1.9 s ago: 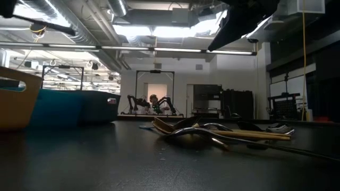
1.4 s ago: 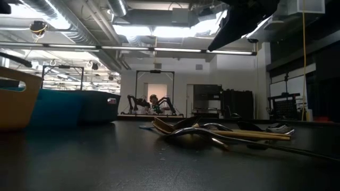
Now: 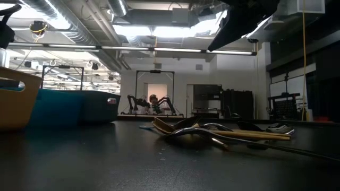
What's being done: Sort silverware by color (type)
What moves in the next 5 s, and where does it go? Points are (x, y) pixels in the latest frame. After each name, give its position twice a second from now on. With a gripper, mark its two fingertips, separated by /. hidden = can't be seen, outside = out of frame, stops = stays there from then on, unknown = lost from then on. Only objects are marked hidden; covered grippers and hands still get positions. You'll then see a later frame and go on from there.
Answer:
gray metal utensil: (256, 128) (256, 128) (256, 128) (256, 128) (256, 128) (256, 128) (256, 128) (256, 128) (242, 118) (202, 80) (170, 35)
left gripper: outside outside outside (44, 19)/(48, 17) (86, 16)/(90, 14) (98, 23)/(102, 20) (99, 23)/(102, 20) (99, 23)/(103, 21) (101, 26)/(106, 21) (113, 28)/(118, 21) (125, 27)/(130, 19)
right gripper: (208, 49)/(210, 51) (213, 54)/(216, 56) (236, 77)/(240, 79) (244, 96)/(251, 97) (249, 118)/(257, 118) (251, 131)/(263, 132) (252, 131)/(261, 131) (252, 130)/(259, 131) (239, 120)/(243, 121) (199, 82)/(203, 85) (170, 48)/(173, 52)

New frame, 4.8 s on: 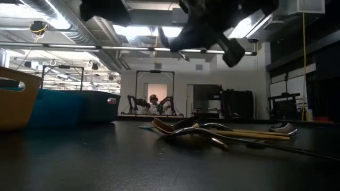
gray metal utensil: (172, 46) (167, 19) (164, 6) (161, 6) (160, 5) (161, 3) (161, 4) (159, 5) (158, 6) (146, 5) (134, 4)
left gripper: (125, 27)/(130, 19) outside outside outside outside outside outside outside outside outside (144, 10)/(149, 6)
right gripper: (170, 48)/(173, 52) outside outside outside outside outside outside outside outside outside (182, 40)/(186, 42)

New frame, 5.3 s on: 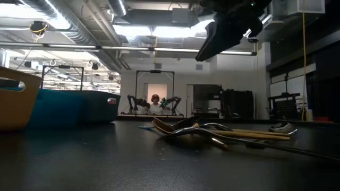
left gripper: outside outside outside outside outside outside outside (101, 41)/(105, 38) (116, 45)/(121, 43) (135, 50)/(139, 48) (137, 50)/(142, 48)
right gripper: (195, 59)/(199, 62) (195, 59)/(198, 62) (195, 59)/(198, 62) (195, 59)/(198, 62) (196, 59)/(199, 62) (231, 81)/(246, 77) (251, 101)/(267, 99) (263, 122)/(282, 121) (267, 130)/(286, 131) (267, 133)/(285, 134) (272, 133)/(283, 134)

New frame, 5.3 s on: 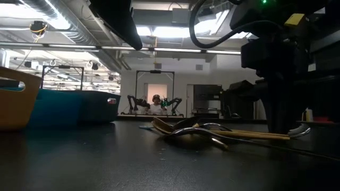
shiny metal spoon: (286, 132) (273, 118) (251, 106) (221, 91) (191, 76) (175, 66) (173, 62) (168, 55) (168, 55) (168, 55) (172, 53)
left gripper: (138, 50)/(142, 48) (138, 50)/(142, 48) (138, 50)/(142, 48) (149, 45)/(154, 40) (160, 39)/(167, 32) (163, 42)/(170, 32) (152, 55)/(159, 46) (151, 73)/(161, 67) (148, 75)/(160, 69) (147, 75)/(159, 70) (153, 74)/(162, 68)
right gripper: (274, 134)/(281, 134) (270, 123)/(276, 123) (250, 106)/(253, 107) (221, 88)/(225, 90) (192, 71)/(196, 74) (177, 60)/(181, 64) (174, 56)/(177, 60) (169, 50)/(173, 54) (169, 50)/(173, 54) (169, 49)/(174, 55) (171, 46)/(178, 55)

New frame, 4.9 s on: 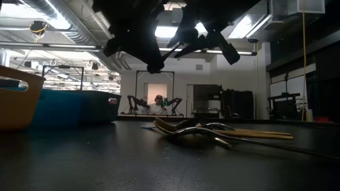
shiny metal spoon: (172, 52) (175, 56) (187, 37) (194, 21) (195, 13) (195, 12) (195, 11) (195, 13) (191, 23) (156, 25) (83, 19)
left gripper: (152, 73)/(161, 67) (157, 77)/(165, 72) (175, 61)/(181, 56) (188, 45)/(194, 38) (192, 34)/(198, 26) (192, 32)/(197, 26) (192, 30)/(197, 25) outside outside outside outside
right gripper: (167, 47)/(175, 57) (184, 42)/(190, 48) (209, 38)/(214, 42) (214, 24)/(219, 27) (198, 5)/(206, 10) (196, 4)/(203, 7) (195, 3)/(201, 5) (193, 5)/(198, 7) (185, 11)/(189, 15) (152, 15)/(155, 20) (81, 5)/(84, 11)

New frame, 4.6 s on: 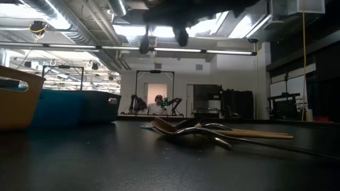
shiny metal spoon: (147, 25) (67, 17) (48, 28) (28, 39) (23, 45) (21, 50) (19, 57) (17, 61) (19, 65) (16, 67) (8, 68)
left gripper: outside outside outside outside outside outside outside outside (52, 32)/(56, 29) (43, 35)/(48, 32) (27, 41)/(32, 38)
right gripper: (143, 15)/(147, 20) (65, 3)/(68, 8) (43, 16)/(46, 24) (20, 30)/(23, 39) (15, 38)/(19, 45) (15, 43)/(19, 49) (16, 46)/(20, 53) (16, 50)/(21, 57) (19, 54)/(23, 61) (19, 54)/(25, 62) (19, 48)/(27, 60)

